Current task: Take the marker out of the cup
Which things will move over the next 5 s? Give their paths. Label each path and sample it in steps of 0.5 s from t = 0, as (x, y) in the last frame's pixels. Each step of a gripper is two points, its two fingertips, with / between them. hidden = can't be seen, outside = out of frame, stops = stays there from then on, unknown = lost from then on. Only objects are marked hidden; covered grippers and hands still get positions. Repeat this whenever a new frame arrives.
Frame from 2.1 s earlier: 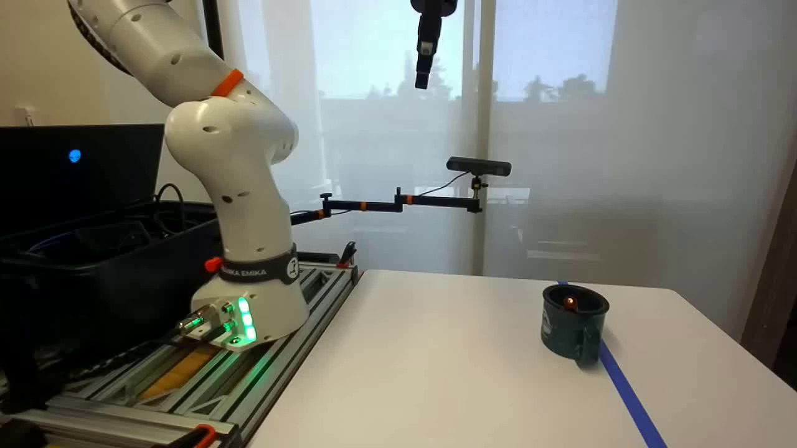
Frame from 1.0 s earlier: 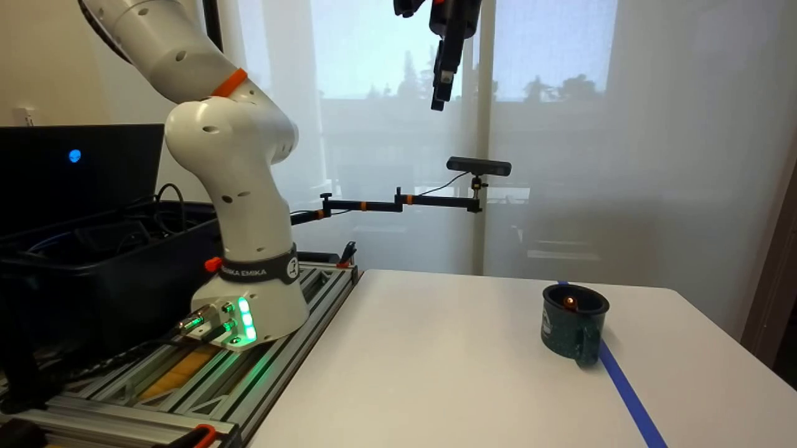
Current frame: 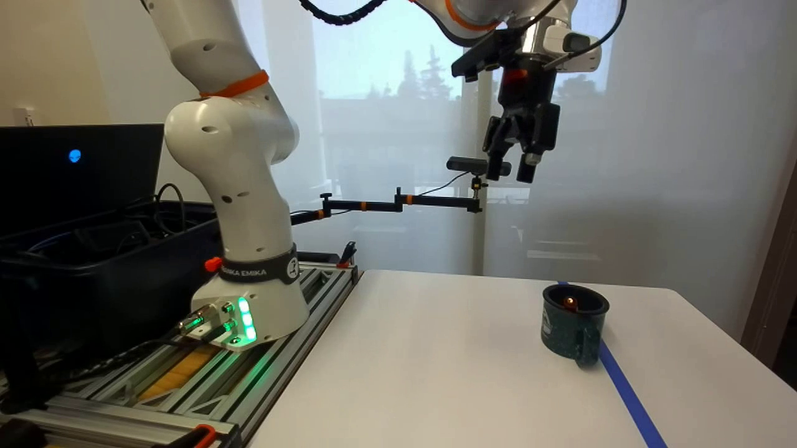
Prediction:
gripper: (526, 183)/(494, 182) (553, 222)/(516, 216) (558, 231)/(520, 224) (563, 249)/(523, 238) (580, 269)/(535, 254) (590, 281)/(543, 264) (595, 290)/(545, 273) (602, 298)/(550, 280) (592, 304)/(561, 292) (588, 302)/(564, 294) (584, 305)/(563, 297)

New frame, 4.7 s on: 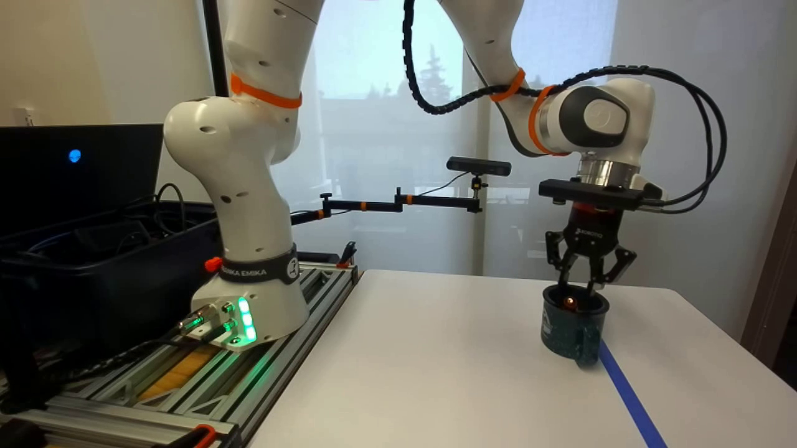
brown Expo marker: (574, 319) (574, 319) (576, 314) (578, 310) (581, 302) (590, 270) (600, 274) (598, 318) (584, 359) (575, 375) (571, 390)
gripper: (588, 303)/(562, 294) (583, 307)/(565, 300) (586, 313)/(565, 305) (580, 314)/(569, 309) (586, 299)/(574, 295) (595, 267)/(583, 264) (605, 269)/(593, 266) (600, 318)/(590, 314) (578, 359)/(571, 352) (567, 377)/(561, 368) (570, 383)/(553, 360)

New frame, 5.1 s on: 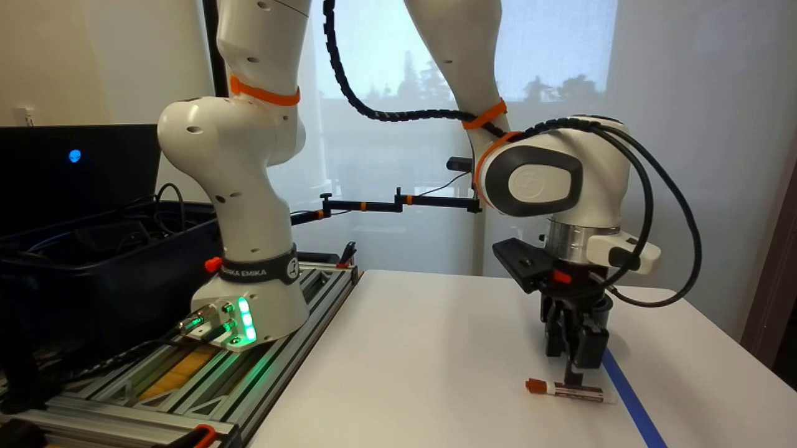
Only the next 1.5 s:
brown Expo marker: (570, 392) (578, 411) (585, 434) hidden
gripper: (571, 383)/(553, 357) (575, 339)/(546, 310) (578, 275)/(559, 261) (577, 277)/(559, 263)

